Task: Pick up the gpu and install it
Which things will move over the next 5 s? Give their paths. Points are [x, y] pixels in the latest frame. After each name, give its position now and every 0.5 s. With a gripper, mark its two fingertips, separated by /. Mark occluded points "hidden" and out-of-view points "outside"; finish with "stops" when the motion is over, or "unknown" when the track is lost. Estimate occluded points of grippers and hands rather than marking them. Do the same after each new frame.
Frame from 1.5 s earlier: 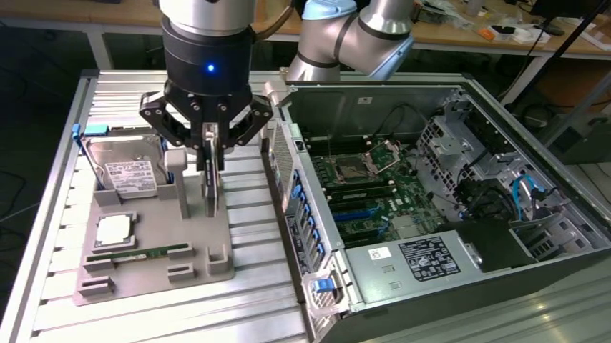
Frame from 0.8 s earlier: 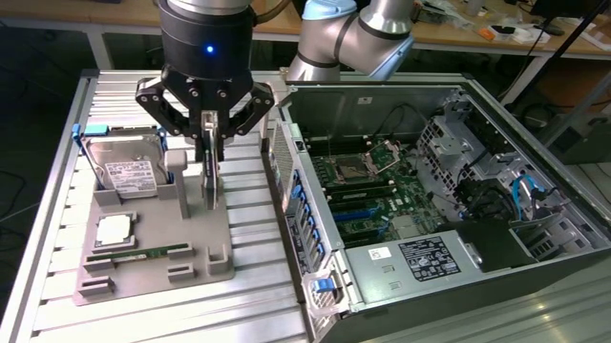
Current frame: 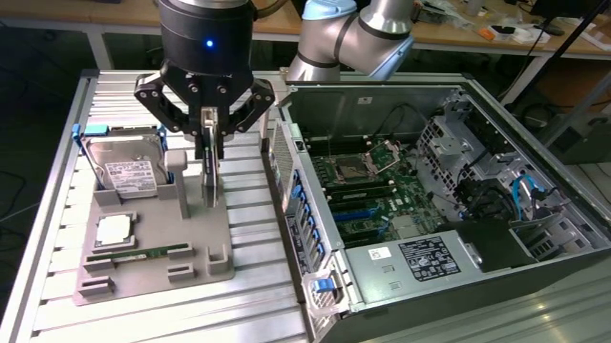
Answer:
graphics card with black fan: [210, 159] [210, 155] [210, 151] [209, 148] [209, 144] [209, 141] [209, 138] [217, 136] [224, 136] [229, 135] [235, 135]
gripper: [218, 155]/[203, 155] [218, 153]/[203, 153] [217, 151]/[202, 151] [217, 147]/[202, 148] [217, 141]/[201, 141] [216, 135]/[201, 135] [216, 134]/[201, 134] [222, 133]/[206, 134] [229, 133]/[214, 133] [235, 133]/[220, 133] [240, 132]/[225, 132]

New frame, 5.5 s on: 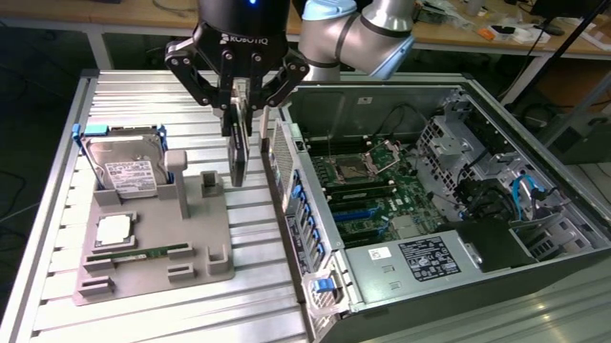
graphics card with black fan: [239, 135] [243, 135] [248, 134] [251, 134] [255, 134] [260, 134] [264, 134] [268, 134] [272, 134] [276, 133] [279, 133]
gripper: [244, 132]/[229, 132] [248, 132]/[233, 132] [252, 132]/[237, 132] [255, 131]/[240, 132] [259, 131]/[244, 131] [263, 131]/[249, 131] [268, 131]/[253, 131] [272, 130]/[258, 131] [276, 130]/[261, 131] [279, 130]/[265, 130] [283, 130]/[269, 130]

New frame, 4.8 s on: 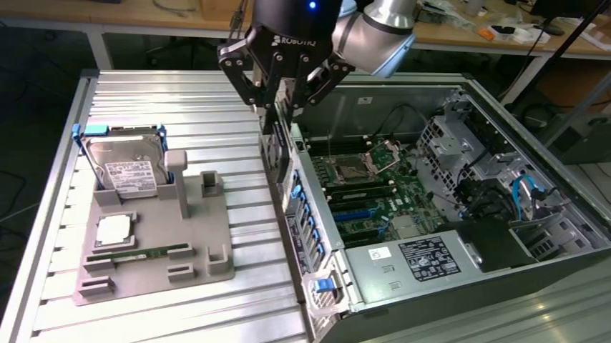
graphics card with black fan: [278, 133] [282, 133] [287, 133] [292, 132] [297, 132] [301, 132] [306, 132] [311, 131] [318, 131] [324, 131] [328, 131]
gripper: [282, 130]/[268, 130] [286, 129]/[272, 130] [290, 129]/[276, 130] [296, 128]/[283, 129] [300, 127]/[287, 128] [305, 126]/[292, 126] [310, 125]/[296, 125] [314, 124]/[301, 125] [321, 124]/[308, 124] [328, 123]/[316, 124] [332, 123]/[320, 124]

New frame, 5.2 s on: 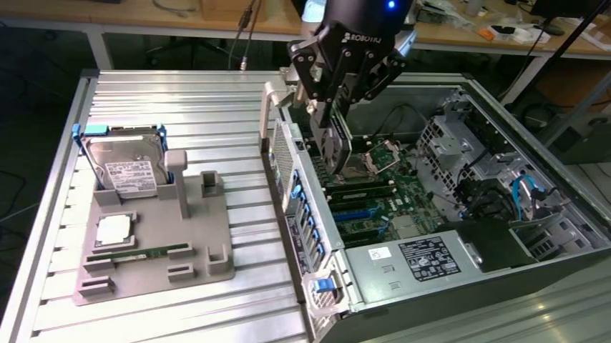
graphics card with black fan: [329, 131] [333, 130] [336, 130] [340, 130] [344, 129] [349, 129] [352, 129] [357, 128] [362, 128] [366, 128] [369, 128]
gripper: [334, 123]/[322, 123] [338, 123]/[326, 123] [341, 123]/[329, 123] [345, 123]/[333, 123] [350, 122]/[338, 123] [356, 122]/[344, 122] [359, 122]/[348, 122] [364, 122]/[352, 122] [369, 121]/[357, 122] [373, 121]/[361, 121] [376, 121]/[364, 121]

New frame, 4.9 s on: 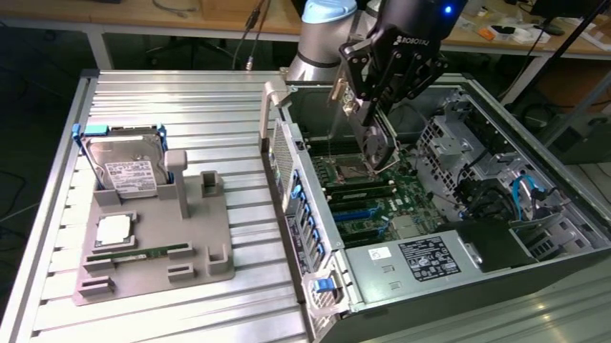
graphics card with black fan: [368, 128] [371, 127] [374, 127] [376, 127] [381, 126] [389, 126] [397, 126] [404, 125] [410, 124] [415, 124] [418, 124]
gripper: [375, 121]/[364, 121] [378, 121]/[366, 121] [378, 121]/[367, 121] [380, 121]/[368, 121] [388, 120]/[377, 121] [398, 120]/[387, 120] [405, 119]/[395, 120] [411, 119]/[401, 119] [419, 119]/[408, 119] [424, 118]/[414, 119] [429, 118]/[419, 118]

